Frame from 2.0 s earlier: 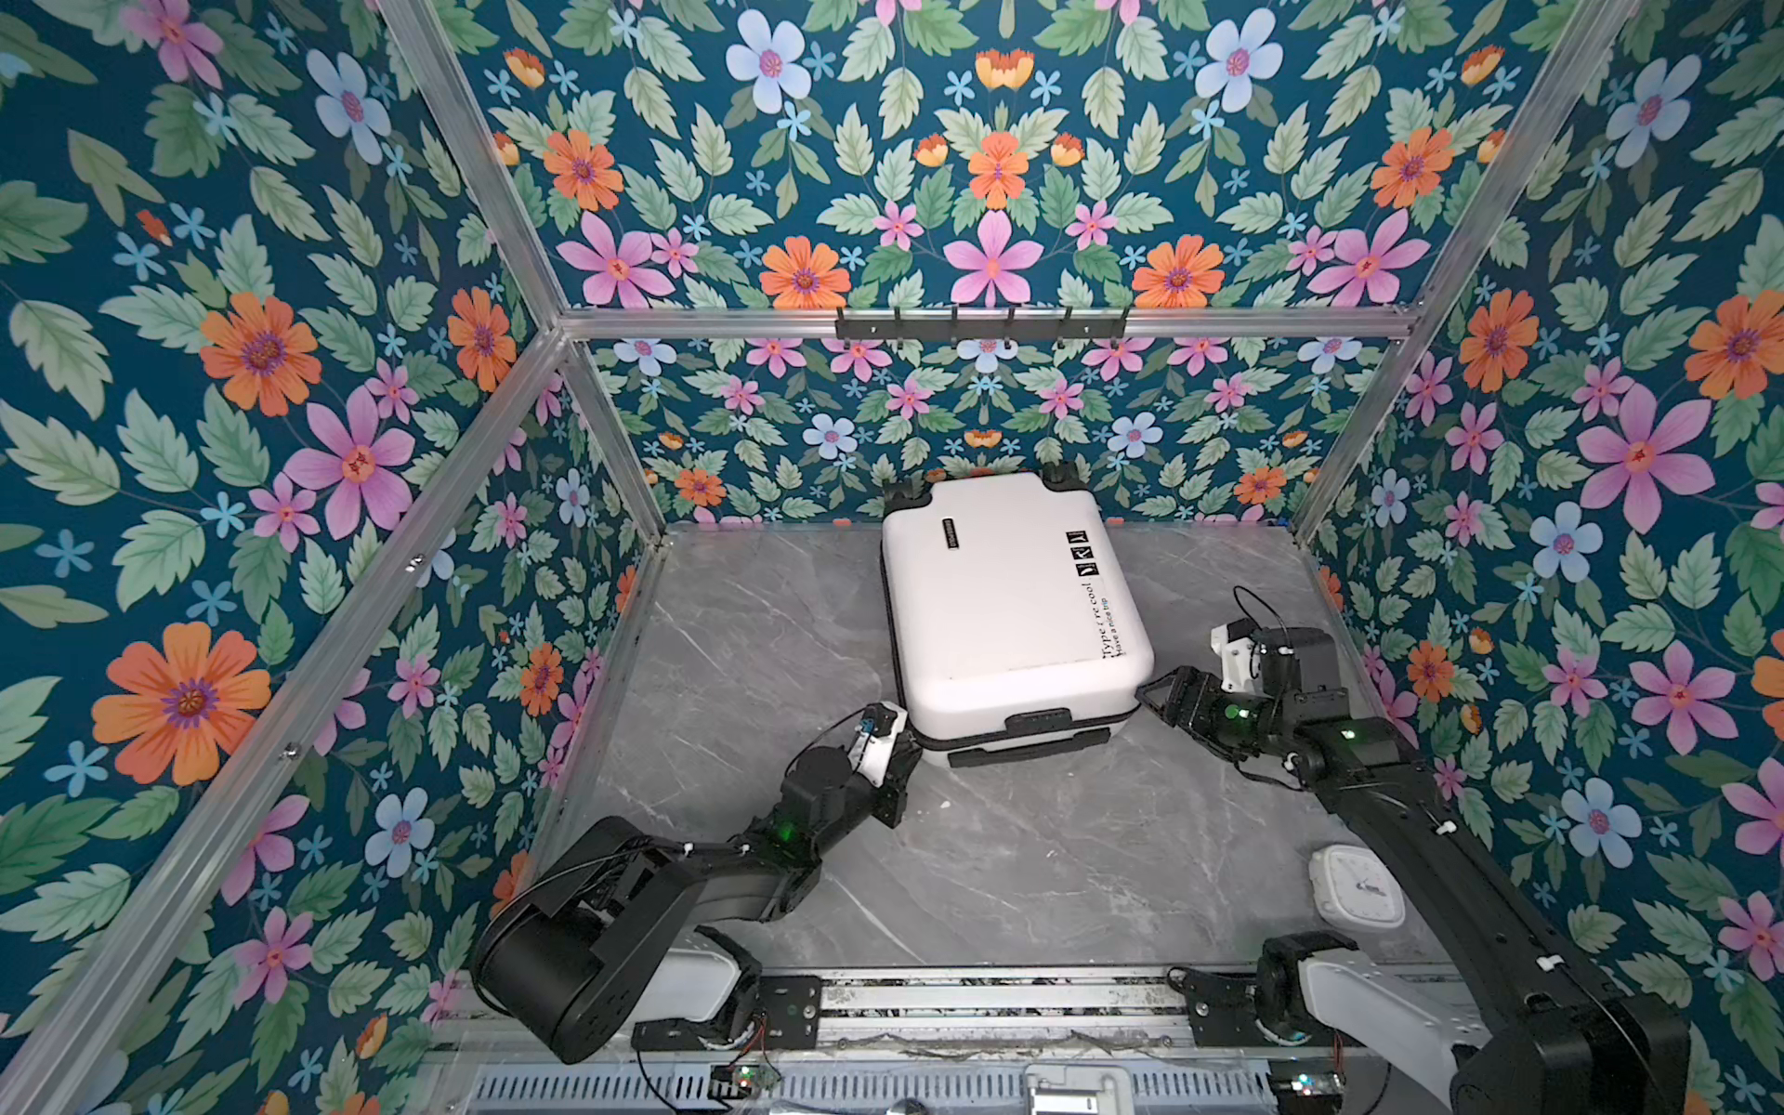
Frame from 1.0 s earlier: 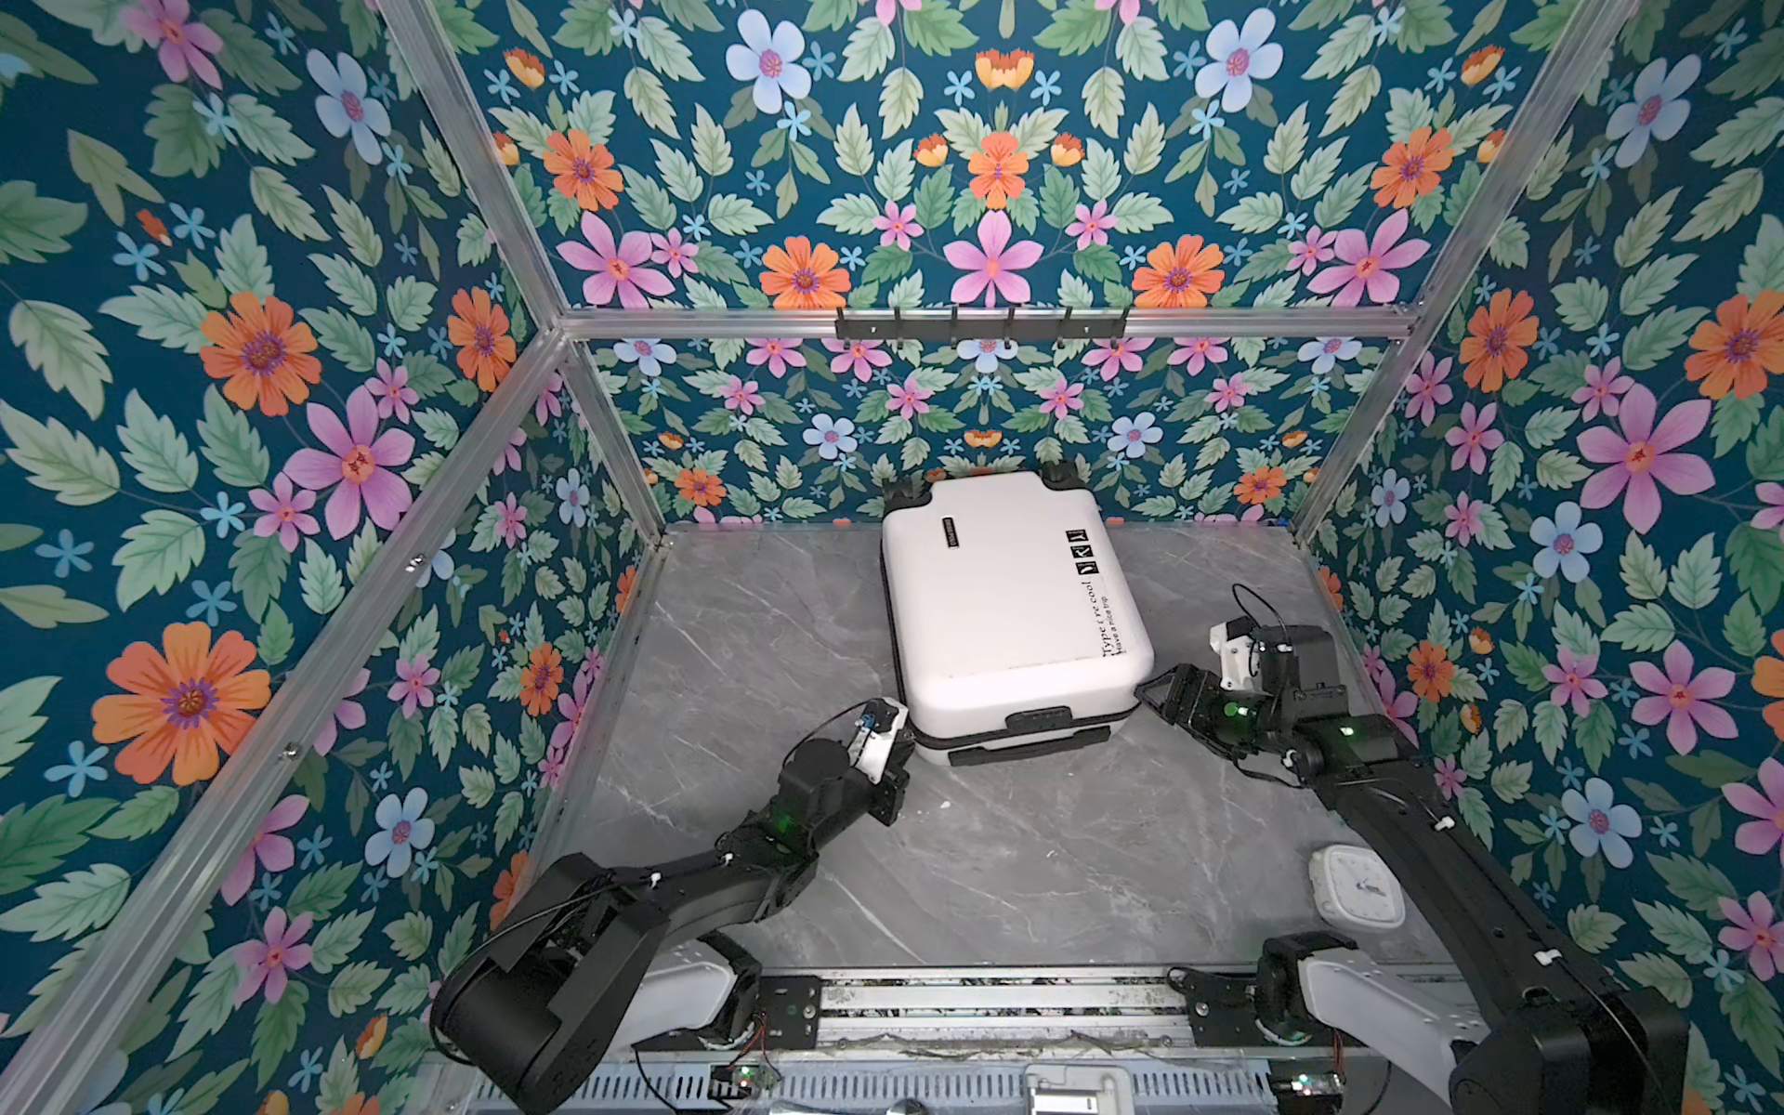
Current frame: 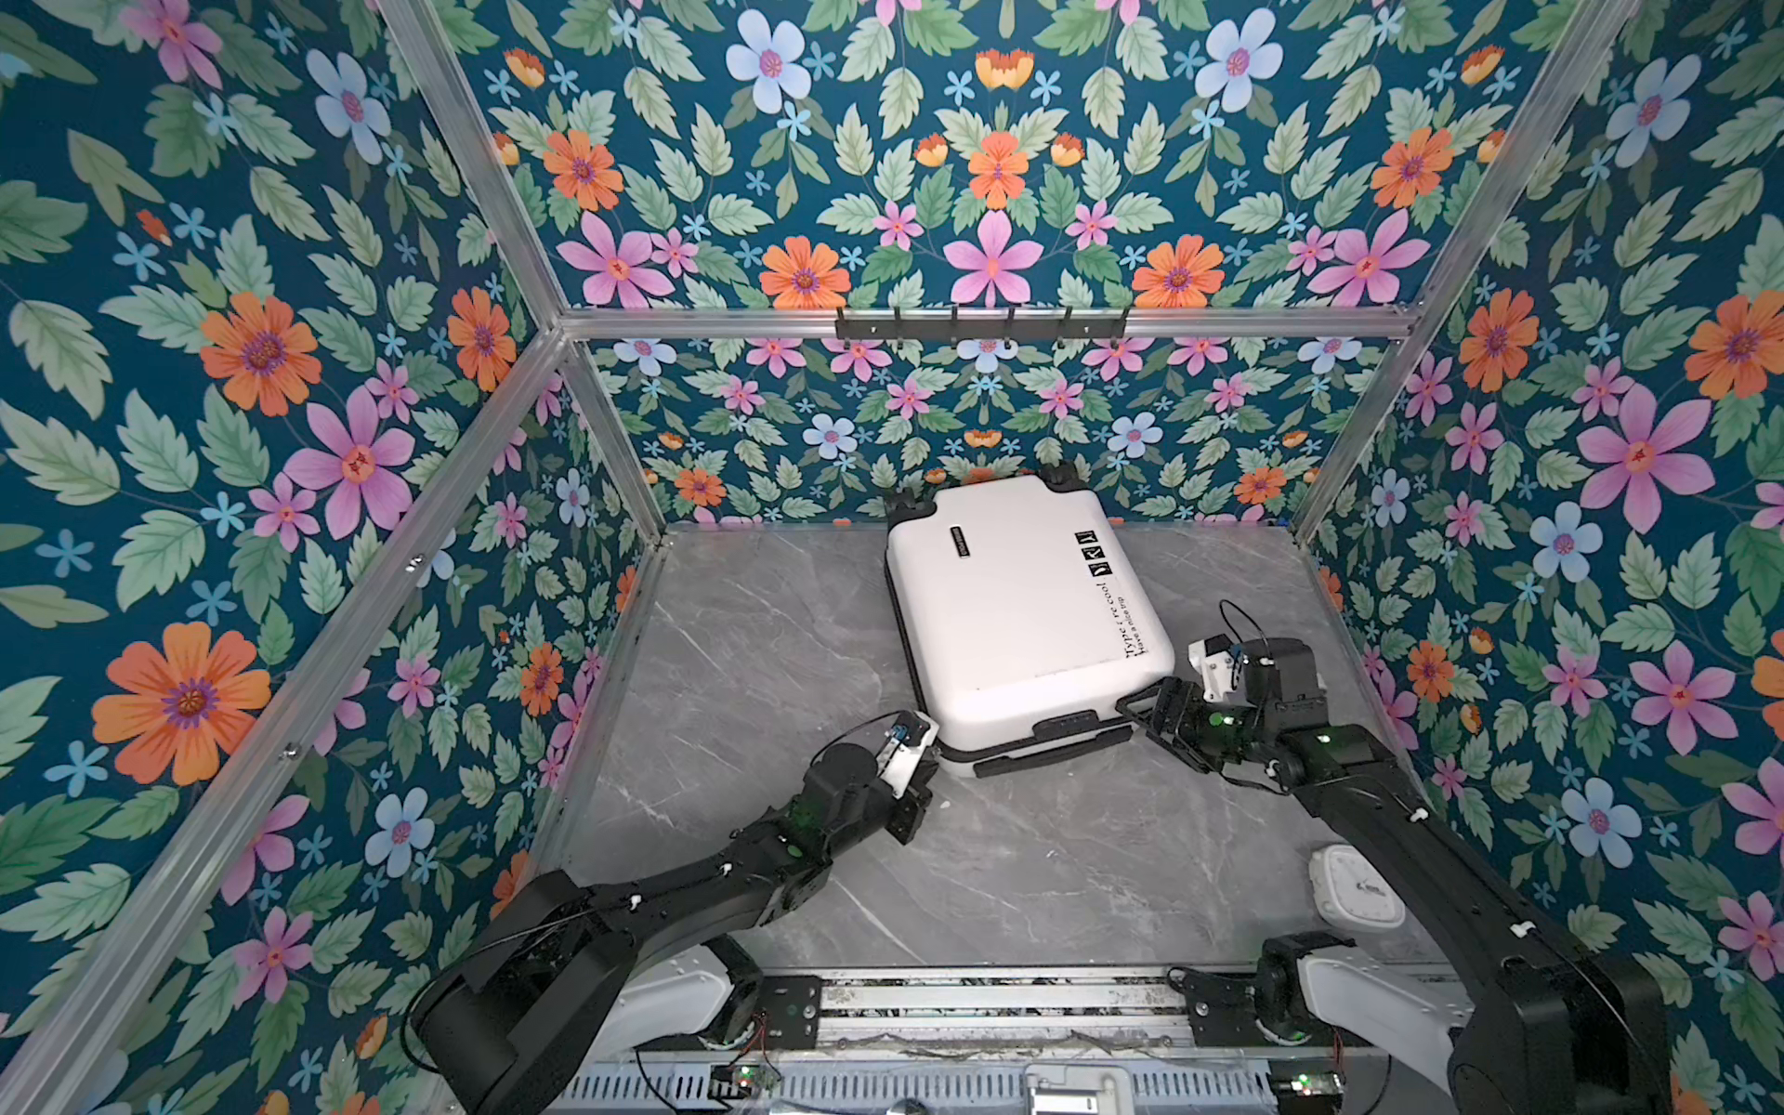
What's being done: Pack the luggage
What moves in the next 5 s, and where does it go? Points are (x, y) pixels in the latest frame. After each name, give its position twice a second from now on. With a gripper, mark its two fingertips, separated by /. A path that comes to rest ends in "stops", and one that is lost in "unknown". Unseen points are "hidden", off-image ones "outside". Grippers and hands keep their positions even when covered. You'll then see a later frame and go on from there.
white hard-shell suitcase: (1029, 619) (1029, 619) (1026, 618) (1011, 613) (980, 608) (949, 610) (936, 616) (935, 625) (929, 631) (919, 633) (908, 635)
robot's left gripper: (937, 767)/(937, 767) (936, 766)/(936, 766) (935, 766)/(935, 766) (942, 768)/(942, 768) (949, 770)/(949, 770) (963, 773)/(963, 773) (983, 763)/(983, 763) (983, 767)/(983, 767) (951, 791)/(951, 791) (939, 791)/(939, 791) (964, 779)/(964, 779)
robot's right gripper: (1118, 704)/(1145, 729) (1121, 734)/(1136, 756) (1088, 736)/(1099, 759) (1078, 722)/(1083, 735) (1074, 711)/(1074, 715) (1043, 710)/(1044, 714) (1030, 713)/(1031, 717) (1035, 724)/(1036, 728) (1017, 750)/(1019, 754) (1008, 746)/(1010, 750) (1002, 739)/(1004, 742)

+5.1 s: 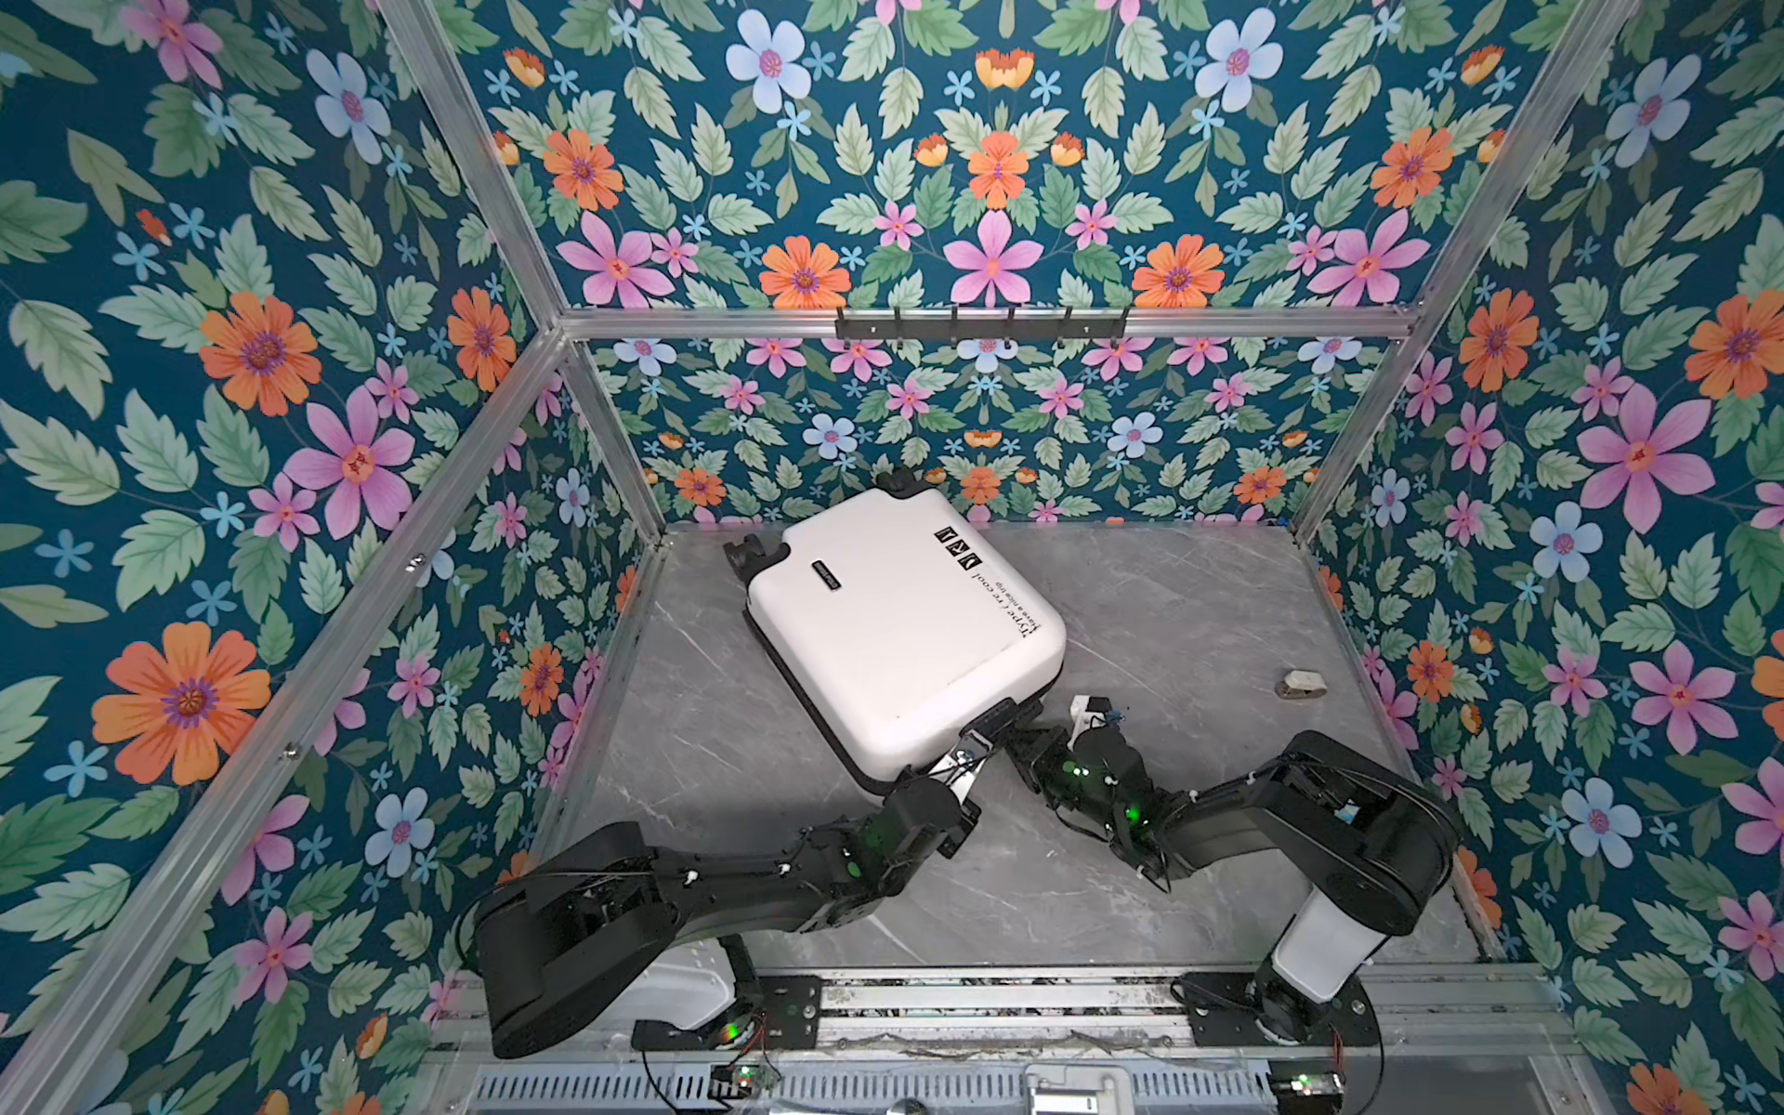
white hard-shell suitcase: (906, 636) (901, 642) (912, 657) (914, 661) (914, 661) (920, 658) (946, 644) (964, 630) stops
robot's left gripper: (969, 775)/(969, 775) (1021, 753)/(1021, 753) (1046, 757)/(1048, 758) (961, 731)/(987, 740) (768, 709)/(799, 698) (768, 704)/(794, 687) (809, 671)/(830, 657) (828, 643)/(847, 629) (827, 630)/(847, 616) (820, 714)/(840, 705) (864, 786)/(882, 777)
robot's right gripper: (1001, 738)/(1003, 742) (999, 746)/(1001, 750) (1012, 771)/(1015, 776) (1064, 742)/(1100, 767) (1107, 656)/(1142, 681) (1083, 628)/(1113, 657) (1073, 623)/(1098, 654) (1076, 616)/(1101, 647) (1079, 608)/(1104, 636) (1095, 677)/(1132, 688) (1061, 731)/(1100, 729)

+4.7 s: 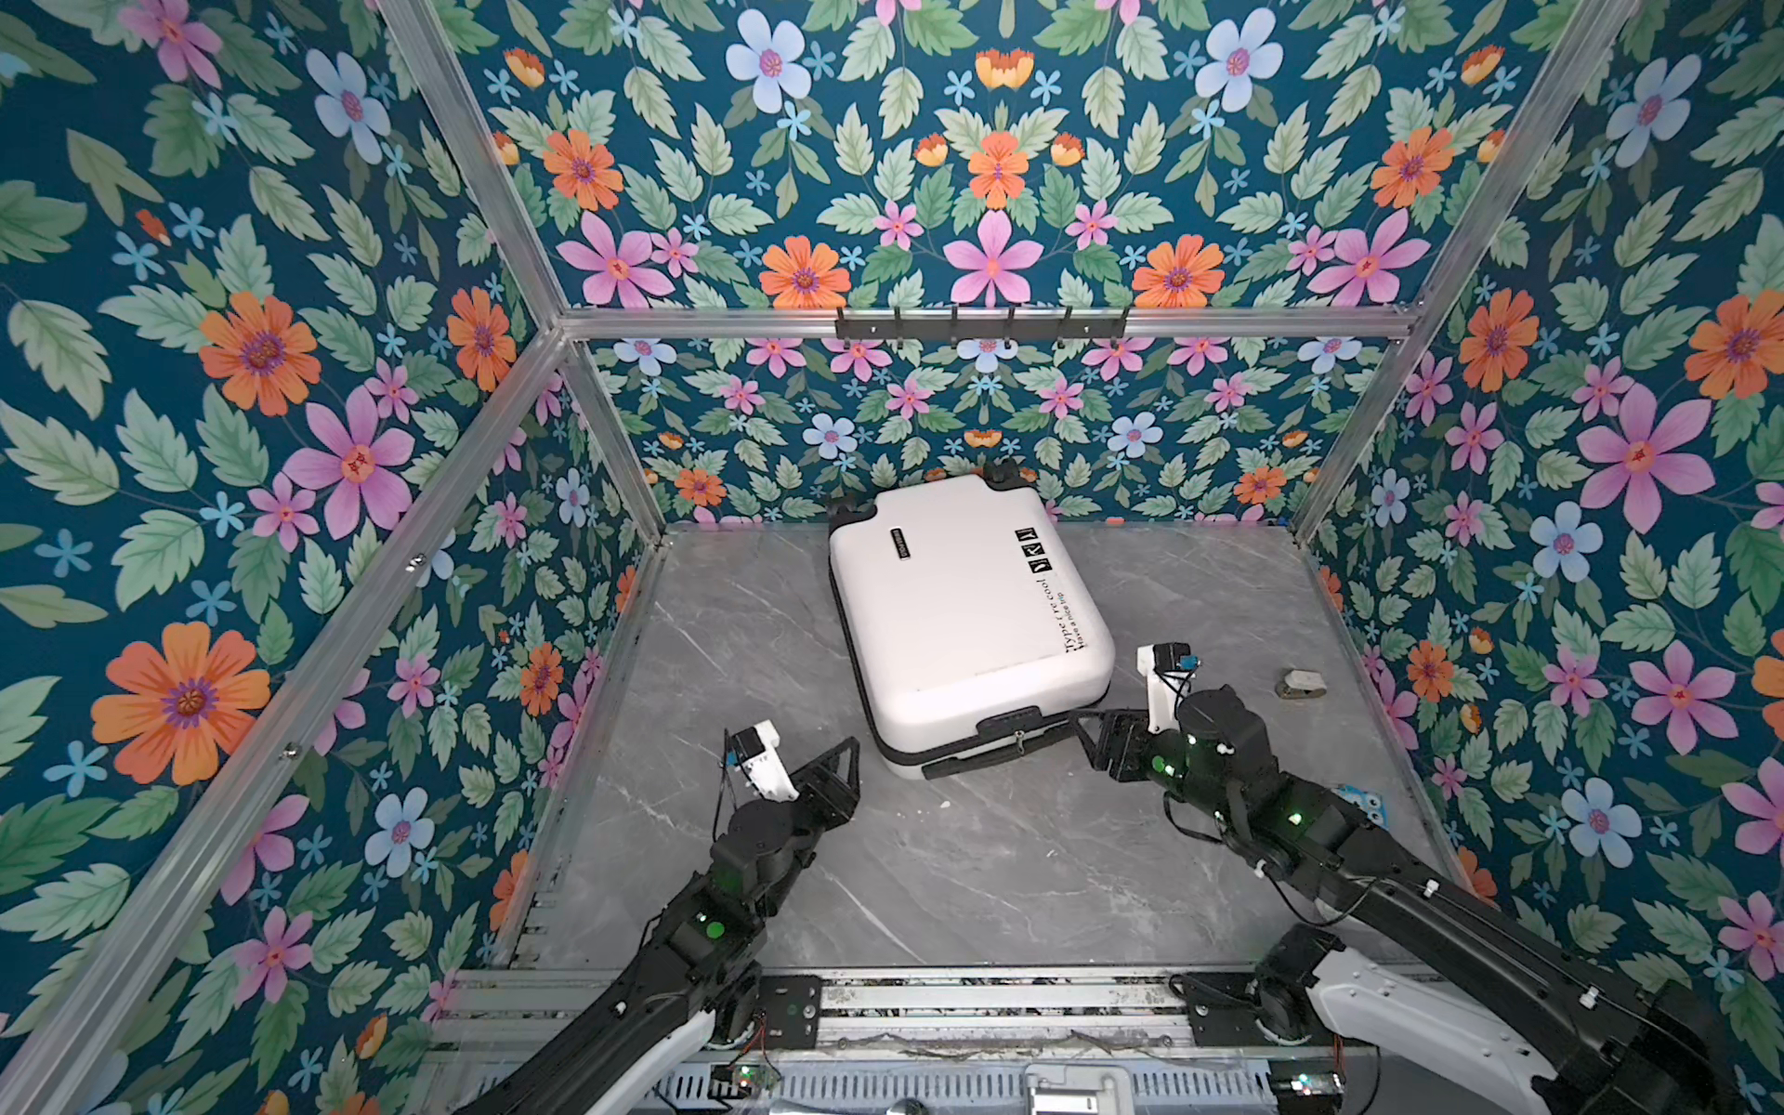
robot's left gripper: (838, 753)/(857, 743) (880, 788)/(894, 780) (902, 786)/(914, 772) (922, 789)/(929, 774) (914, 790)/(923, 772) (913, 787)/(922, 769) (919, 790)/(928, 772) (942, 773)/(947, 756) (942, 775)/(946, 758) (943, 773)/(946, 757) (942, 759)/(945, 742)
robot's right gripper: (1070, 715)/(1109, 715) (1067, 747)/(1102, 745) (1068, 755)/(1094, 755) (1073, 735)/(1117, 735) (1115, 637)/(1162, 650) (1073, 624)/(1109, 636) (1057, 633)/(1091, 642) (1082, 667)/(1112, 673) (1022, 735)/(1053, 728) (1004, 763)/(1027, 754) (994, 747)/(1023, 736)

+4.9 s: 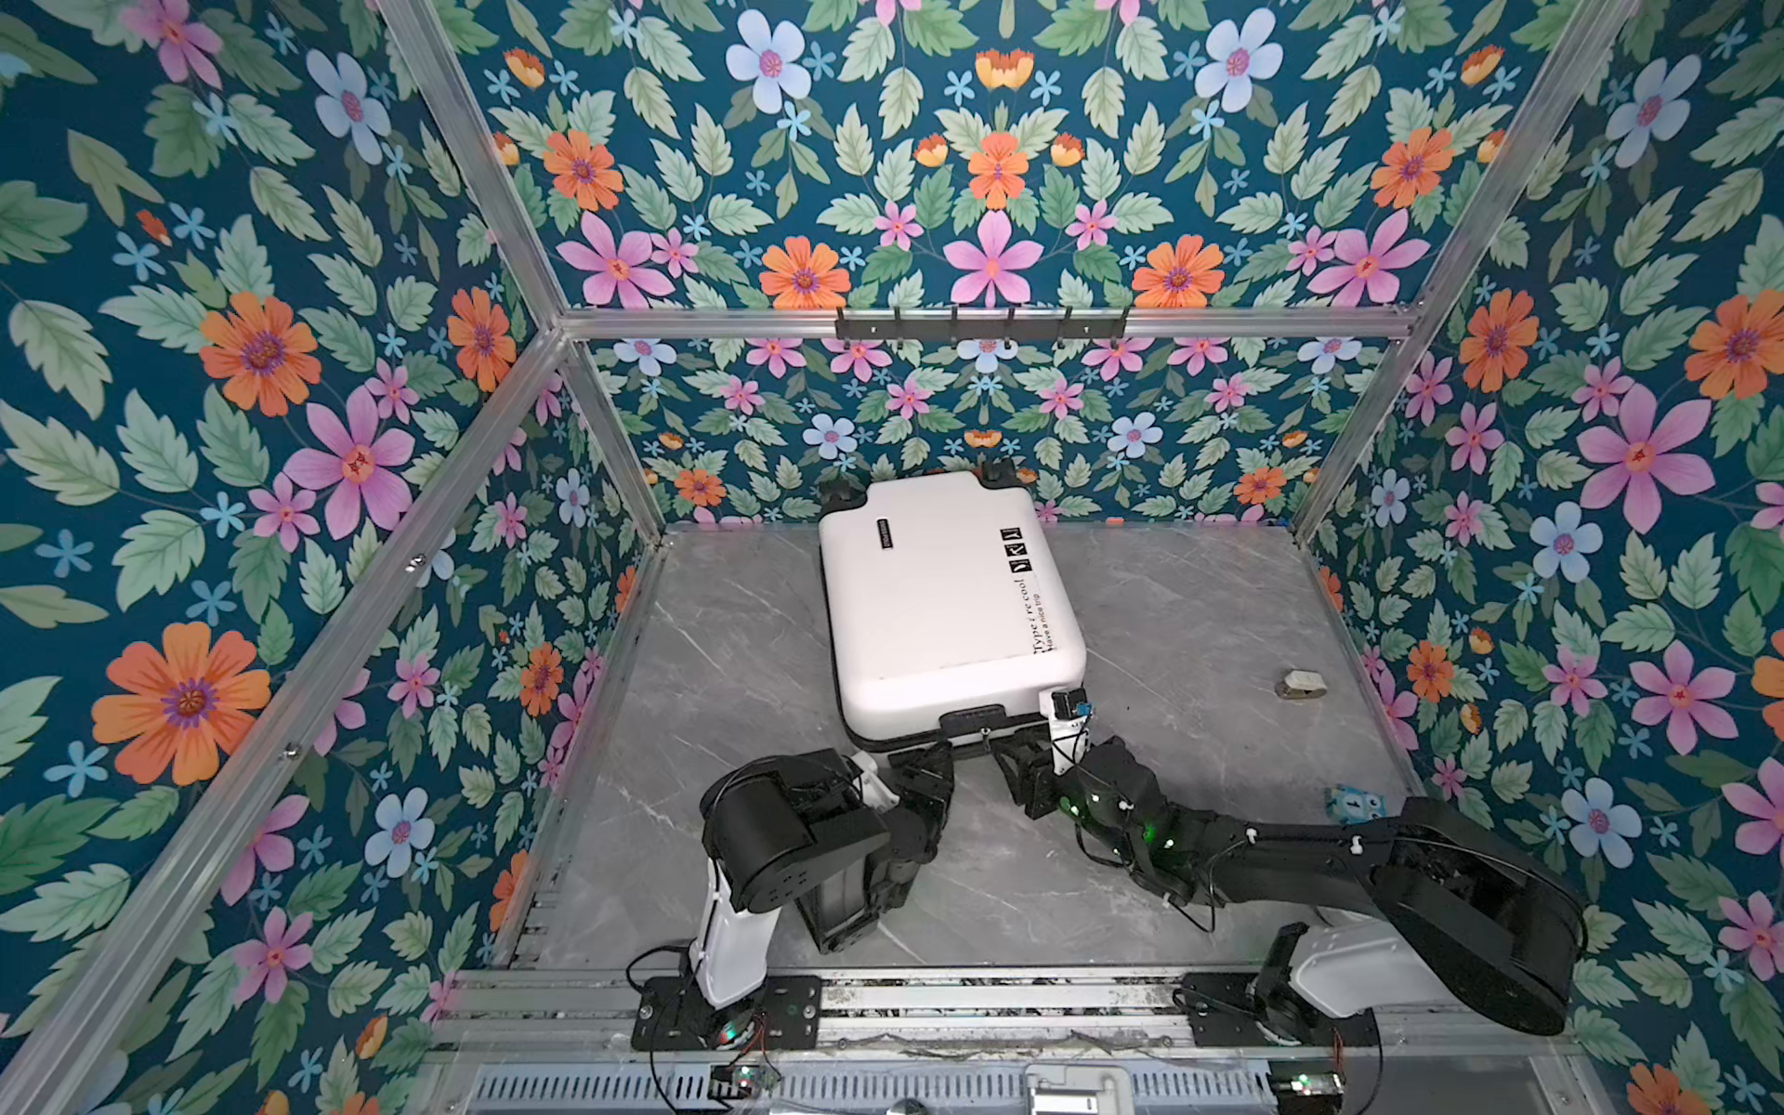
robot's right gripper: (995, 748)/(1024, 738) (992, 751)/(1019, 741) (985, 743)/(1004, 737) (981, 732)/(991, 728) (988, 728)/(990, 728) (1024, 728)/(1025, 728) (1057, 723)/(1058, 723) (1070, 721)/(1071, 721) (1081, 713)/(1082, 713) (1080, 702)/(1081, 702) (1066, 700)/(1083, 698)

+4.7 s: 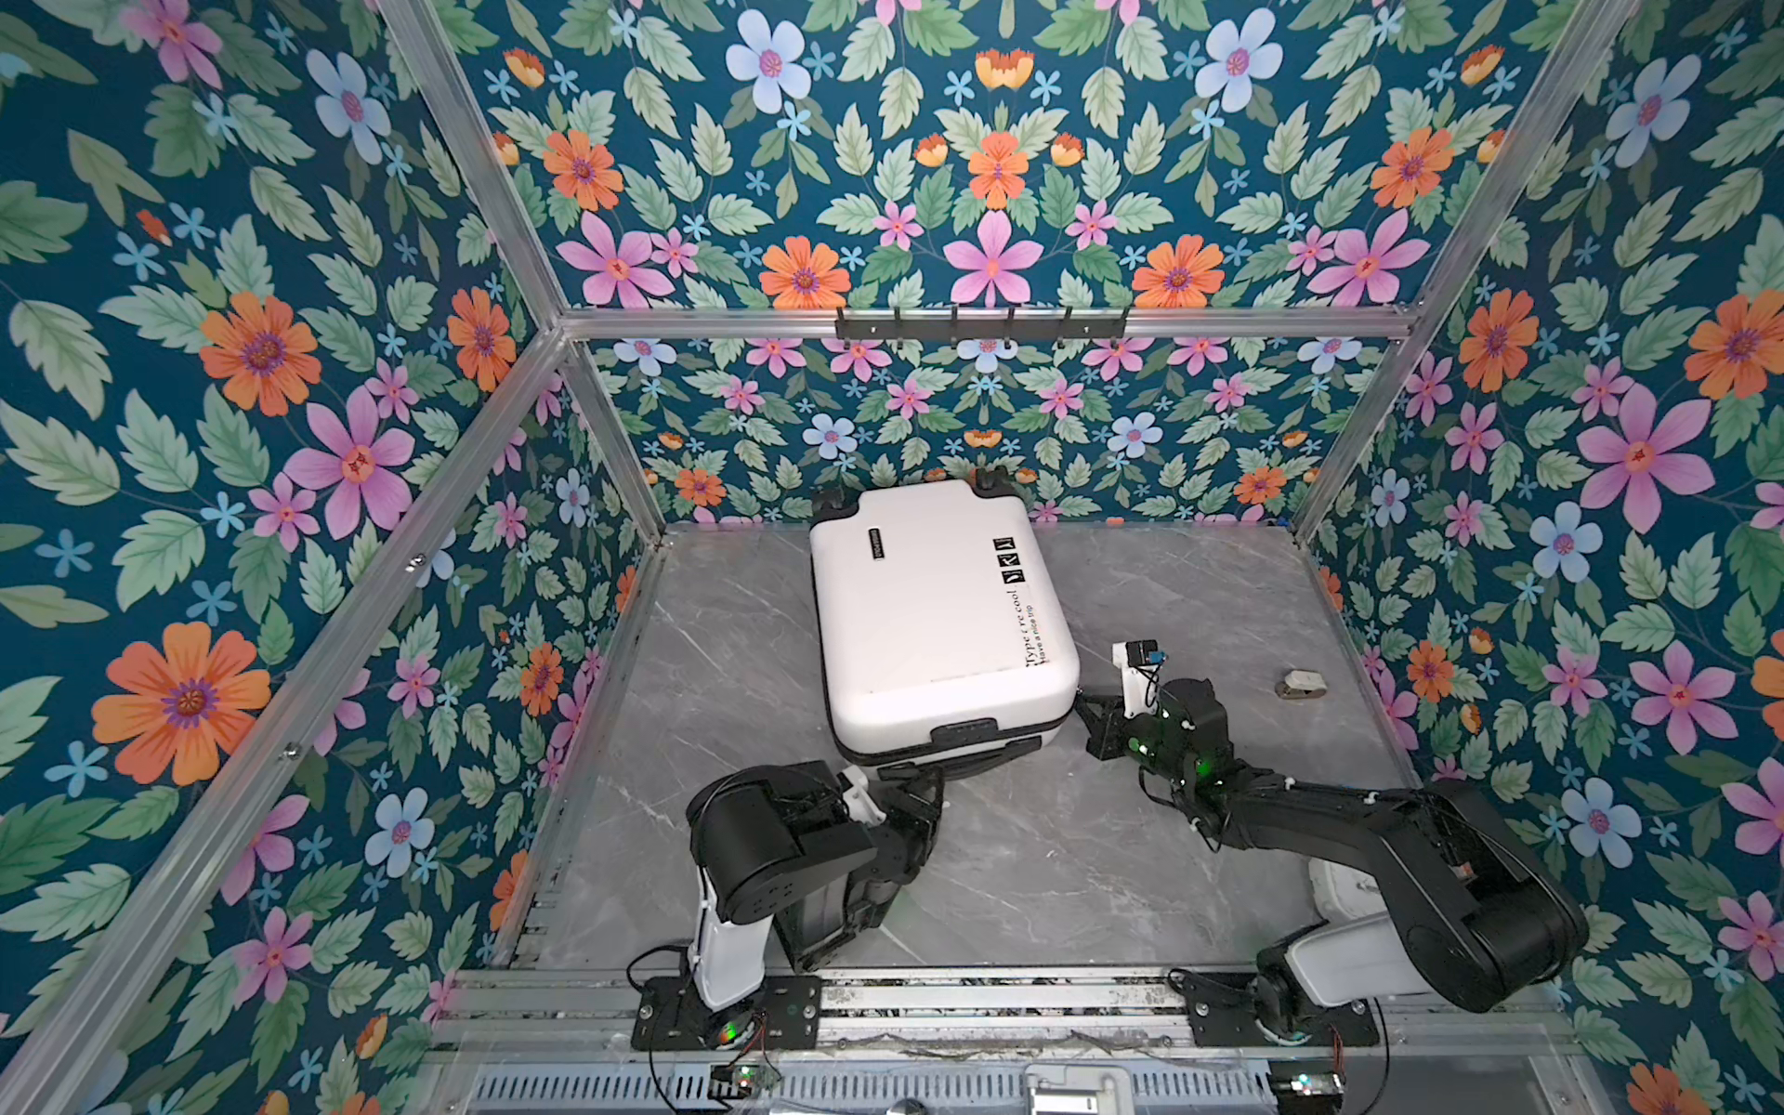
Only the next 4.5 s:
robot's left gripper: (932, 779)/(934, 771) (936, 767)/(945, 746) (942, 751)/(985, 733) (888, 621)/(977, 633) (763, 533)/(850, 524) (670, 663)/(744, 639) (668, 705)/(738, 682) (678, 706)/(748, 687) (685, 677)/(754, 660) (686, 682)/(755, 665)
robot's right gripper: (1077, 698)/(1078, 698) (1066, 706)/(1101, 700) (1105, 688)/(1165, 682) (1132, 630)/(1199, 625) (1117, 556)/(1188, 554) (1214, 631)/(1284, 651) (1203, 681)/(1274, 693) (1185, 692)/(1253, 698) (1188, 678)/(1254, 684) (1188, 678)/(1255, 685)

